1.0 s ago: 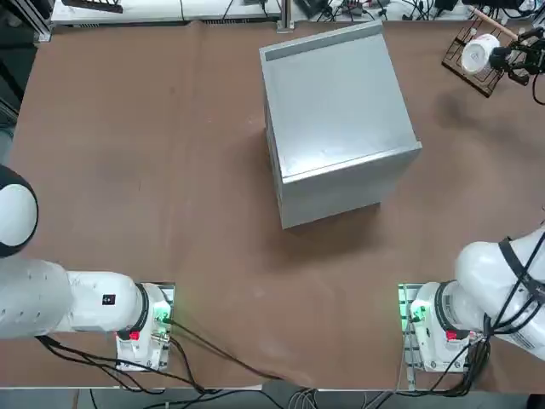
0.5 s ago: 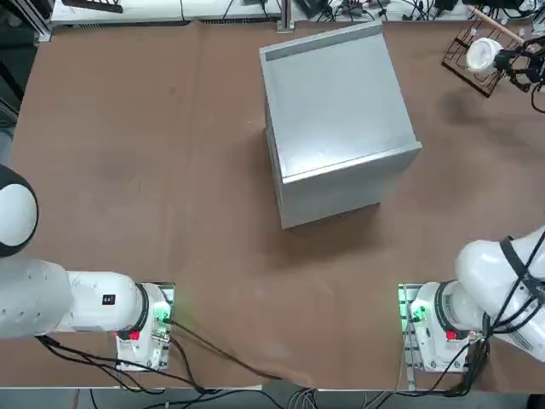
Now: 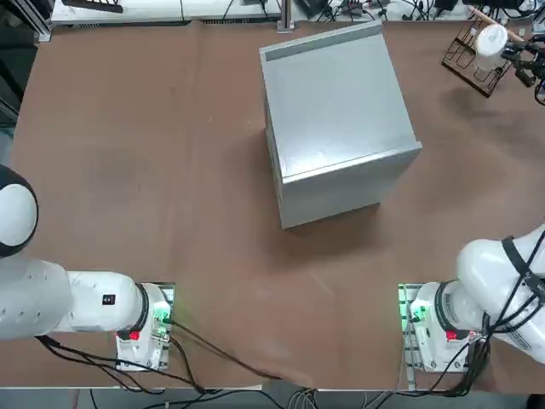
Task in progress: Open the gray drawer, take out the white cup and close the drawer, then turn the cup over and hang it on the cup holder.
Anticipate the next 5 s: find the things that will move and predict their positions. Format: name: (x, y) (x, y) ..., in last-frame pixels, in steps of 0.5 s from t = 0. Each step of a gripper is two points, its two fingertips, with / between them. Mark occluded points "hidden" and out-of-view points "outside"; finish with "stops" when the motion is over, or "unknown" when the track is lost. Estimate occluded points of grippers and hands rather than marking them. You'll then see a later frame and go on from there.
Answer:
white cup with black handle: (491, 47) (498, 39) (503, 36) (511, 29) (510, 29) (503, 32) (501, 33) (499, 33) (496, 32) (495, 34) (486, 48)
right gripper: (503, 55)/(507, 49) (510, 48)/(514, 42) (516, 45)/(519, 39) (524, 38)/(527, 33) (521, 40)/(525, 35) (514, 44)/(519, 40) (510, 46)/(515, 42) (508, 46)/(514, 41) (506, 45)/(513, 39) (504, 47)/(511, 40) (502, 49)/(512, 37)

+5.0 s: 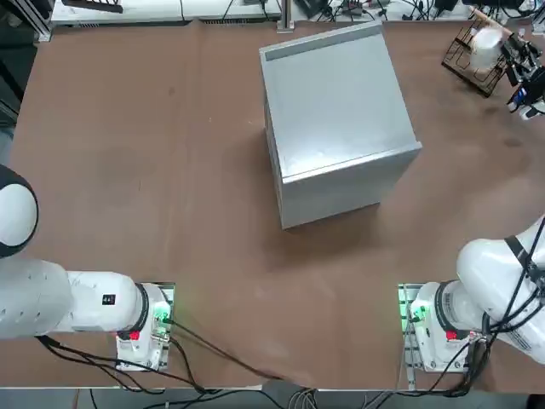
right gripper: (502, 49)/(512, 37) (505, 53)/(523, 30) (514, 49)/(533, 21) outside outside outside outside outside (474, 22)/(504, 22) (473, 26)/(504, 25) (469, 30)/(500, 27)

